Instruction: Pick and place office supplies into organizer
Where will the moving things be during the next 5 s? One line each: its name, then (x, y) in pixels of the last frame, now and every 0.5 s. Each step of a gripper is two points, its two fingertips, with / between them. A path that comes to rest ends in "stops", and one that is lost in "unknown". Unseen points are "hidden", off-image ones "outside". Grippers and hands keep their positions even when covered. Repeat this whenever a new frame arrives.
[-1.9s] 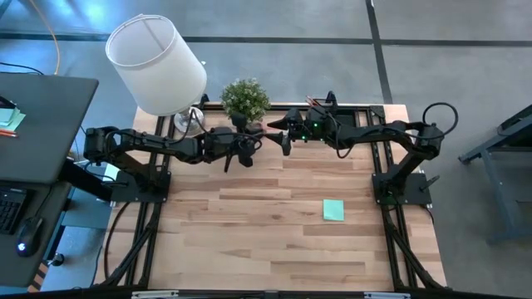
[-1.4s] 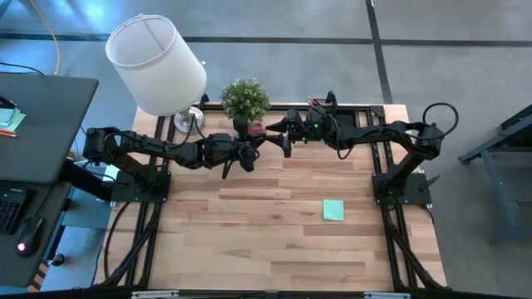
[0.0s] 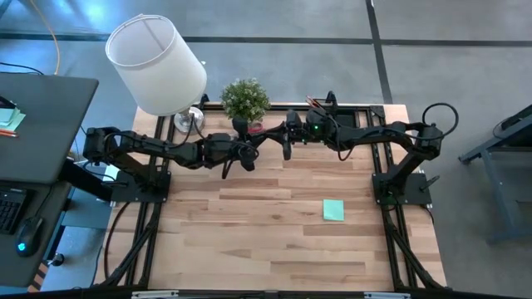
robot's left gripper: (267, 136)/(267, 139) (266, 132)/(267, 143) (265, 131)/(268, 143) (265, 131)/(268, 142) (265, 131)/(268, 142) (269, 127)/(272, 139) (268, 127)/(272, 138) (265, 125)/(268, 136) (265, 125)/(268, 137) (264, 124)/(268, 135) (247, 115)/(252, 126)
robot's right gripper: (264, 133)/(264, 132) (277, 123)/(277, 123) (304, 121)/(304, 120) (320, 122)/(321, 121) (320, 121)/(324, 118) (318, 117)/(324, 113) (310, 123)/(314, 117) (308, 123)/(312, 117) (307, 122)/(311, 116) (282, 125)/(286, 120) (268, 129)/(271, 124)

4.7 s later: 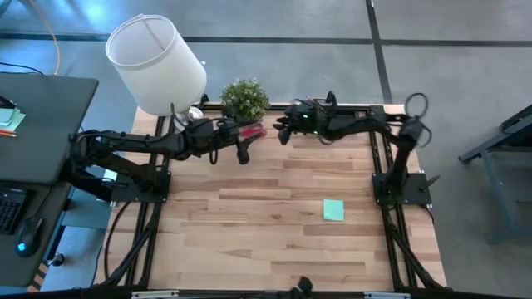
robot's left gripper: (259, 121)/(264, 132) (239, 115)/(245, 126) (223, 113)/(229, 124) (221, 119)/(226, 130) (214, 134)/(218, 144) (216, 142)/(219, 149) (222, 143)/(224, 150) (226, 144)/(227, 151) (224, 135)/(227, 141) stops
robot's right gripper: (273, 126)/(276, 121) (258, 128)/(262, 123) (262, 129)/(265, 124) (269, 133)/(272, 127) (280, 129)/(283, 122) (289, 123)/(292, 116) (288, 127)/(291, 119) (303, 141)/(304, 134) (317, 156)/(317, 149) stops

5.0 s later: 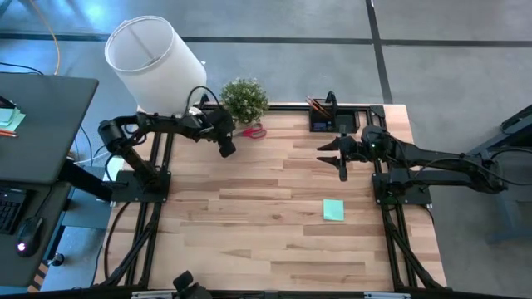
pink-handled scissors: (249, 133) (249, 133) (249, 133) (249, 133) (250, 133) (250, 133) (250, 133) (254, 137) (269, 160) stops
robot's left gripper: (228, 134)/(230, 140) (230, 131)/(233, 137) (234, 131)/(238, 136) (242, 136)/(245, 141) (237, 134)/(241, 140) (236, 139)/(239, 144) (235, 143)/(238, 147) (239, 151)/(239, 151) (249, 156)/(249, 156) (254, 154)/(255, 156) (260, 151)/(263, 159)

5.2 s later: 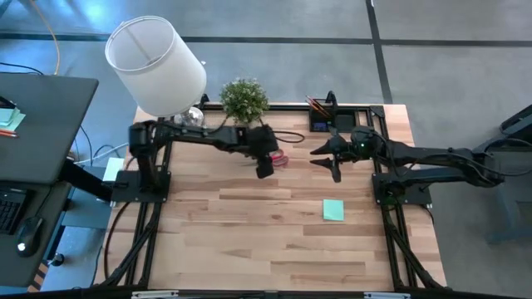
robot's left gripper: (270, 153)/(272, 161) (278, 157)/(280, 163) (279, 161)/(280, 166) (280, 164)/(281, 169) (280, 168)/(281, 173) (280, 168)/(280, 172) (279, 166)/(280, 170) (278, 159)/(281, 169) (278, 161)/(281, 170) (282, 176)/(282, 184) (283, 178)/(283, 179)
robot's right gripper: (310, 161)/(310, 154) (318, 171)/(317, 164) stops

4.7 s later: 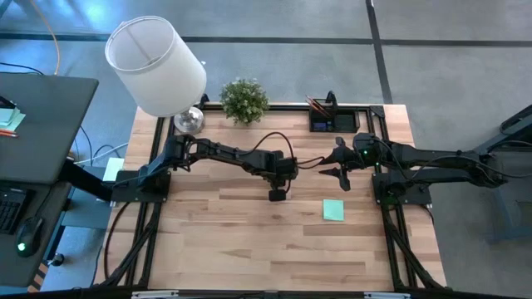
pink-handled scissors: (271, 168) (274, 164) (294, 178) (300, 178) (303, 174) (305, 171) (305, 173) (305, 175) (313, 146) (321, 116) (333, 95)
robot's left gripper: (282, 180)/(282, 181) (289, 174)/(289, 175) (301, 187)/(301, 187) (309, 188)/(309, 188) (301, 177)/(301, 177) (302, 179)/(302, 179) (302, 180)/(302, 180) (302, 181)/(301, 183) (299, 159)/(292, 174) (279, 122)/(285, 137) (285, 138)/(287, 148)
robot's right gripper: (319, 172)/(319, 165) (319, 168)/(319, 161) (319, 165)/(319, 157) (317, 178)/(315, 169) (314, 177)/(311, 164) (304, 180)/(301, 167) (300, 181)/(298, 174) (299, 173)/(299, 173) (298, 170)/(298, 169) (310, 124)/(310, 124) (330, 91)/(331, 91)

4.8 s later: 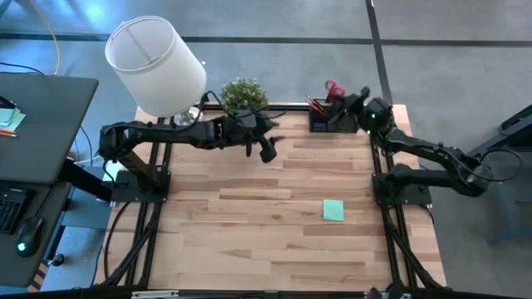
pink-handled scissors: (335, 96) (331, 94) (327, 95) (323, 98) stops
robot's right gripper: (329, 96)/(329, 96) (326, 93)/(327, 93) (323, 100)/(324, 100) (323, 105)/(325, 103) (324, 101)/(327, 98) (311, 109)/(316, 104) (306, 113)/(317, 103) (304, 100)/(315, 93) (307, 98)/(315, 92) (314, 93)/(319, 90) (304, 100)/(311, 94)

